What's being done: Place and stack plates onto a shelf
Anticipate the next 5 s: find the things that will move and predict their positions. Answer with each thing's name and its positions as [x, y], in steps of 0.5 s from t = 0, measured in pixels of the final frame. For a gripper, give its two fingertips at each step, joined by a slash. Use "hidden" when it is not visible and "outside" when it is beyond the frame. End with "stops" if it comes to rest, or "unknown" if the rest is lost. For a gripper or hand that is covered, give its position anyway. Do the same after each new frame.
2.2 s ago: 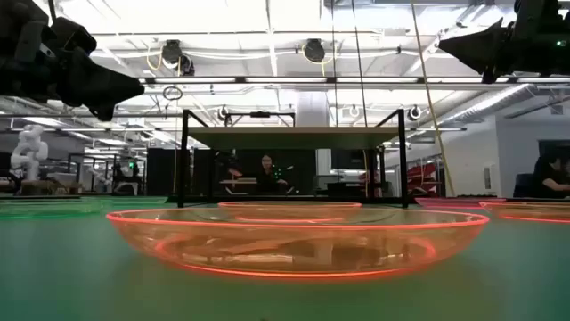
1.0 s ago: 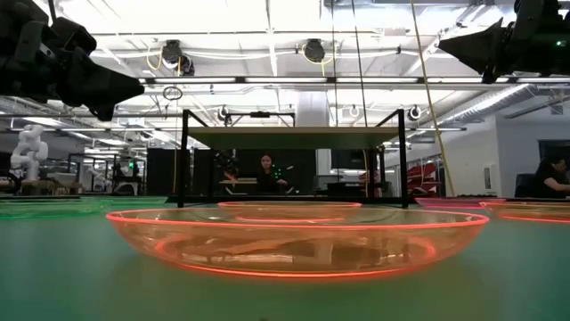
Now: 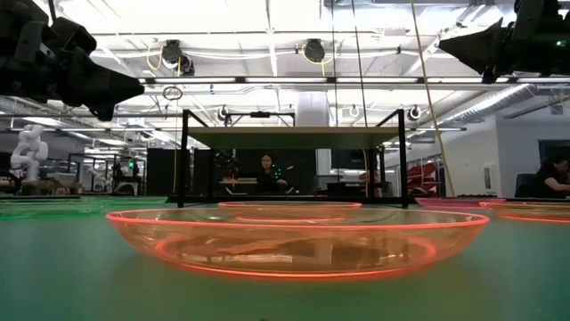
pink translucent plate: [460, 204] [460, 204] [460, 204] [460, 204] [460, 204] [460, 204] [469, 197] [450, 146] [388, 109] [349, 114] [344, 123]
robot's right gripper: [442, 50]/[442, 51] [445, 38]/[445, 40] [412, 50]/[412, 51] [418, 117]/[419, 117] [445, 177]/[450, 170] [461, 199]/[466, 190] [466, 205]/[466, 205] [443, 145]/[443, 145] [359, 68]/[359, 68] [333, 116]/[333, 116] [323, 111]/[323, 111]

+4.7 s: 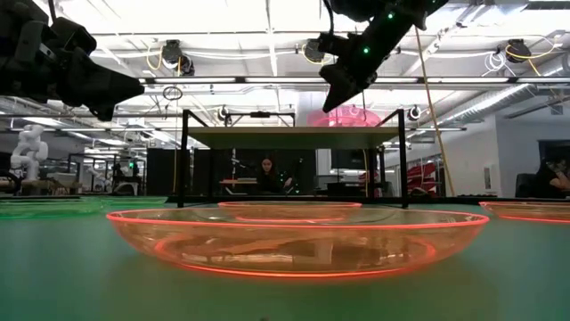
green translucent plate: [124, 202] [124, 202] [124, 202] [124, 202] [124, 202] [124, 202] [124, 202] [123, 202] [113, 197] [117, 173] [182, 133]
robot's left gripper: [143, 89]/[137, 83] [143, 89]/[137, 83] [143, 86]/[138, 79] [144, 94]/[141, 86] [139, 143]/[140, 141] [141, 178]/[144, 181] [130, 196]/[132, 200] [125, 199]/[127, 203] [116, 203]/[118, 206] [130, 182]/[130, 182] [185, 80]/[185, 80]
robot's right gripper: [326, 109]/[326, 109] [323, 111]/[323, 111] [318, 94]/[323, 93] [324, 23]/[327, 29] [338, 8]/[340, 15] outside/[352, 6] [351, 3]/[352, 8] stops

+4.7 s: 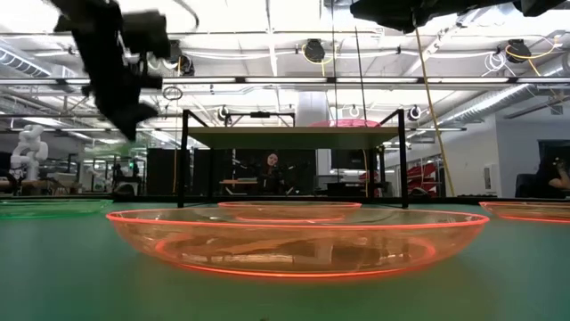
green translucent plate: [123, 159] [222, 116] [309, 86] [341, 105] [344, 120] [346, 127] stops
robot's left gripper: [135, 139]/[135, 139] [227, 56]/[227, 56] [310, 83]/[310, 83] [333, 96]/[333, 98] [315, 57]/[316, 59] [255, 14]/[256, 12] [228, 21]/[227, 16] stops
robot's right gripper: [351, 3]/[352, 9] outside/[371, 3] outside outside outside outside/[403, 6] [390, 63]/[388, 68] [454, 158]/[449, 162] [503, 159]/[501, 164] [536, 204]/[532, 201] [549, 209]/[548, 208]

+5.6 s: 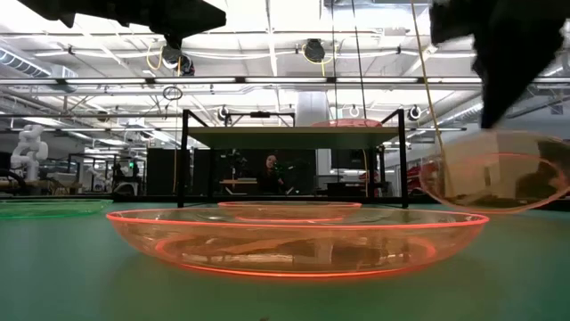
orange translucent plate: [498, 172] [492, 209] [493, 211] [493, 206] [459, 167] [401, 109] [361, 93] [344, 103] [343, 117] [344, 123] [346, 126]
robot's left gripper: [226, 20]/[225, 15] [226, 21]/[225, 16] [226, 21]/[225, 16] [226, 21]/[225, 16] [226, 21]/[225, 16] [226, 21]/[225, 16] [226, 21]/[225, 16] [226, 21]/[225, 16] [226, 21]/[225, 16] [226, 23]/[225, 17] [205, 63]/[206, 60]
robot's right gripper: [484, 124]/[484, 124] [441, 94]/[441, 94] [518, 201]/[502, 202] [519, 215]/[512, 214] [488, 183]/[488, 183] [411, 75]/[411, 75] [345, 58]/[345, 58] [345, 95]/[345, 95] [339, 106]/[339, 105] [338, 87]/[339, 84] outside

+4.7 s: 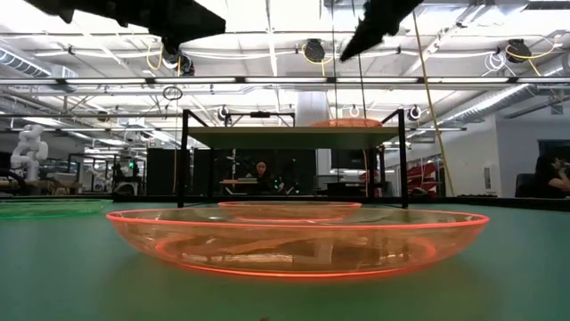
orange translucent plate: [289, 211] [289, 211] [289, 211] [289, 211] [289, 211] [289, 211] [289, 211] [299, 211] [288, 192] [304, 60] [314, 67]
robot's left gripper: [225, 27]/[225, 22] [174, 106]/[174, 104] [102, 161]/[100, 161] [78, 171]/[76, 172] [194, 171]/[186, 176] [229, 188]/[221, 196] [225, 195]/[215, 204] [243, 206]/[234, 216] [249, 202]/[249, 203] [277, 70]/[276, 70] [296, 78]/[295, 78]
robot's right gripper: [341, 55]/[343, 55] outside outside outside outside outside outside outside outside outside outside

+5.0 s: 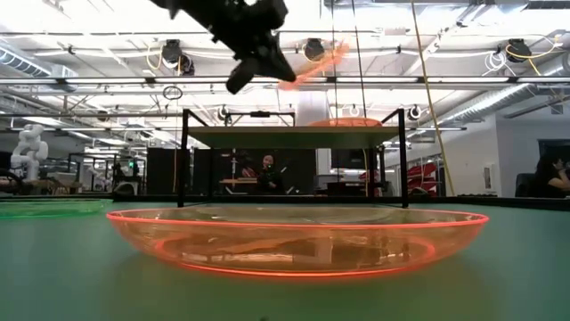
orange translucent plate: [314, 67] [336, 87] [346, 107] [345, 121] stops
robot's left gripper: [296, 78]/[295, 78] [328, 103]/[328, 103] [330, 104]/[329, 107] [324, 96]/[322, 101] [288, 49]/[287, 50] [232, 49]/[231, 48] [206, 37]/[204, 33] [200, 38]/[198, 33] stops
robot's right gripper: outside outside outside outside outside outside outside [403, 82]/[391, 92] [385, 149]/[373, 166] [387, 172]/[375, 188] [398, 180]/[387, 196]

